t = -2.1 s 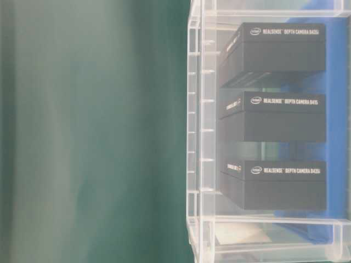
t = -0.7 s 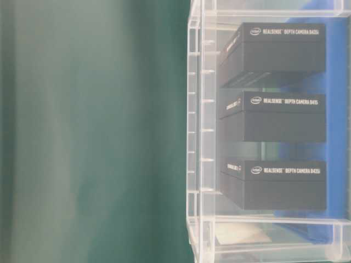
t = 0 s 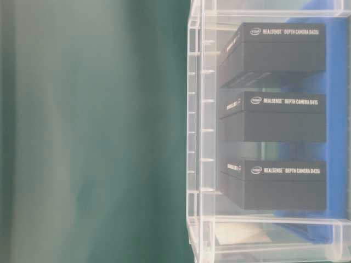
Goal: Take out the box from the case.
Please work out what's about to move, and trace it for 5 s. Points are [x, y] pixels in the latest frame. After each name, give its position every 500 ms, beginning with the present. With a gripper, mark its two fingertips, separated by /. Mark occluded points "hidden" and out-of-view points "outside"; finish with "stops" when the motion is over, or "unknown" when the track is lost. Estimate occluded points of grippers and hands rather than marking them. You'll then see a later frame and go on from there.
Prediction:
right gripper: outside outside [162, 44]/[166, 11] [175, 113]/[180, 63] [184, 150]/[192, 100] [185, 151]/[192, 101] [185, 151]/[192, 101] [185, 151]/[192, 100] [192, 150]/[198, 100] [209, 151]/[212, 100] [217, 150]/[219, 100]

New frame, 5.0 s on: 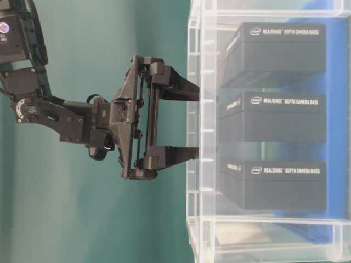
black RealSense D415 box: [273, 117] [273, 117] [273, 117] [273, 117] [273, 117] [246, 117] [201, 117] [160, 117] [138, 111] [125, 107] [125, 107]
right gripper: [217, 150]/[219, 100] [229, 149]/[231, 98] [242, 148]/[243, 97] [255, 147]/[255, 95] [255, 144]/[255, 98] [229, 143]/[229, 99] [183, 143]/[184, 97] [142, 142]/[143, 96] [119, 137]/[120, 92] [106, 133]/[107, 89] [106, 133]/[107, 89]

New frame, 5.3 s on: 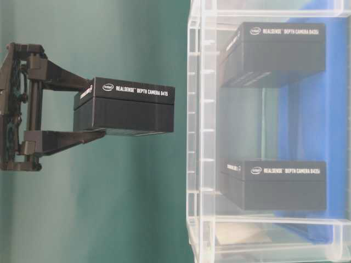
black RealSense D415 box: [126, 107] [120, 102] [114, 96] [104, 78] [93, 51] [176, 57] [279, 70] [343, 83] [348, 90] stops
right gripper: [106, 133]/[107, 89] [93, 136]/[94, 83] [80, 139]/[82, 76] [66, 130]/[68, 53] [51, 115]/[53, 20] [153, 116]/[154, 20] [280, 122]/[281, 28] [350, 128]/[350, 37] [350, 135]/[350, 43] [350, 140]/[350, 42] [350, 144]/[350, 36]

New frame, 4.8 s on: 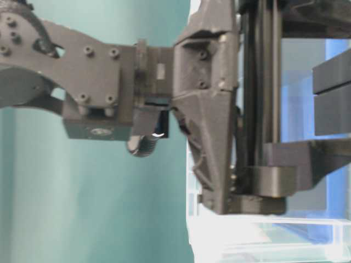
right gripper: [350, 142]/[350, 35] [350, 145]/[350, 38] [280, 97]/[281, 26] [210, 49]/[211, 13] [139, 0]/[141, 0] outside outside outside outside outside outside

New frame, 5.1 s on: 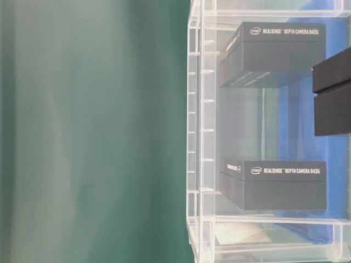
left gripper: outside outside [117, 185]/[127, 237] [121, 174]/[129, 226] [125, 160]/[131, 212] [129, 151]/[134, 204] [131, 150]/[136, 203] [145, 152]/[149, 206] [175, 156]/[179, 210] [207, 156]/[209, 210] [229, 156]/[230, 210]

